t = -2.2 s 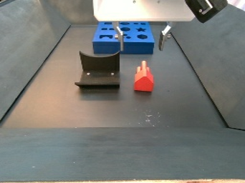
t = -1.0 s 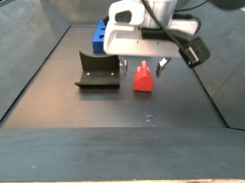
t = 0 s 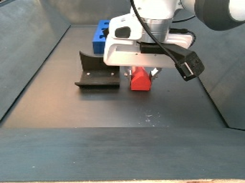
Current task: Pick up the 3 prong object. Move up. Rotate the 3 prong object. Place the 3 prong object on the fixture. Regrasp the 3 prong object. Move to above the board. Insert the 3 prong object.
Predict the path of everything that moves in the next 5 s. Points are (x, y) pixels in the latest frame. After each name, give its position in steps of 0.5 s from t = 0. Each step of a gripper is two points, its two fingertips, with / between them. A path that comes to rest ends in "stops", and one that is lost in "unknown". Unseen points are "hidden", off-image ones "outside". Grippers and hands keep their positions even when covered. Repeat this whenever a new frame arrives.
red three-prong object: (140, 76) (141, 76) (141, 70) (149, 68) (157, 65) (165, 63) (166, 63) (168, 64) (171, 65) (173, 67) (174, 70)
gripper: (133, 83)/(146, 84) (134, 84)/(146, 84) (134, 75)/(147, 75) (142, 69)/(155, 69) (157, 71)/(170, 71) (156, 69)/(170, 72) (157, 68)/(169, 73) (158, 67)/(168, 74) (160, 67)/(166, 75) (162, 67)/(163, 75) (164, 67)/(161, 74)

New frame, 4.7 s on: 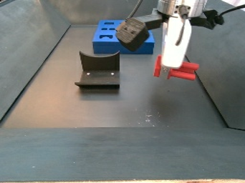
red three-prong object: (174, 68) (174, 70) (172, 71) (169, 71) (167, 72) (164, 79) (162, 86) stops
gripper: (163, 67)/(163, 74) (165, 68)/(160, 74) (167, 68)/(158, 73) (169, 70)/(157, 72) (169, 71)/(156, 71) (169, 76)/(156, 76) (166, 86)/(154, 86) (174, 81)/(146, 80) (178, 67)/(148, 67) (180, 58)/(152, 61) (176, 57)/(154, 65)

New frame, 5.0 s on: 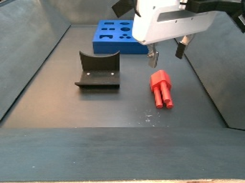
gripper: (176, 57)/(154, 65) (172, 55)/(159, 68) (167, 54)/(164, 70) (162, 54)/(170, 70) (157, 54)/(175, 70) (154, 55)/(179, 68) (151, 57)/(182, 66) (150, 59)/(182, 64) (150, 62)/(181, 64) (149, 73)/(178, 75) (147, 84)/(175, 85)

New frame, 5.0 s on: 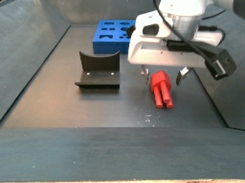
red three-prong object: (161, 88) (162, 88) (165, 75) (169, 62) (174, 40) (180, 21) (165, 15) (149, 12) (133, 12) (121, 15) (108, 17)
gripper: (147, 84)/(175, 85) (154, 86)/(166, 87) (156, 74)/(169, 75) (158, 61)/(172, 62) (162, 43)/(177, 44) (164, 26)/(180, 28) (149, 20)/(167, 22) (135, 18)/(153, 20) (121, 17)/(138, 19) (109, 18)/(124, 20) (98, 17)/(113, 17)

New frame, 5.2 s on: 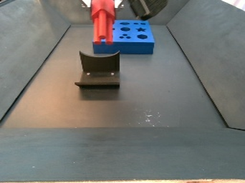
red three-prong object: (103, 18) (100, 34) (100, 58) (99, 63) stops
gripper: (95, 16)/(109, 17) (93, 30)/(107, 30) (93, 53)/(106, 52) (93, 57)/(105, 56) (84, 51)/(111, 51) (80, 31)/(110, 32) (78, 8)/(110, 7) (80, 6)/(112, 4) (80, 8)/(112, 4) (80, 8)/(113, 5) (81, 7)/(114, 5)

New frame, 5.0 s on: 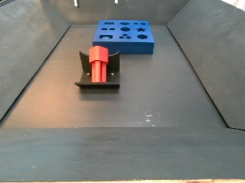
red three-prong object: (99, 63) (99, 63) (99, 63) (99, 63) (99, 63) (99, 63) (99, 63) (95, 51) (86, 31) (76, 12) (70, 1)
gripper: (81, 7)/(114, 5) (80, 5)/(115, 3) (80, 5)/(115, 2) (85, 29)/(117, 26) (87, 47)/(116, 45) (88, 60)/(116, 58) (92, 62)/(109, 61) (89, 51)/(102, 48) (79, 31)/(94, 29) (67, 8)/(84, 6) outside

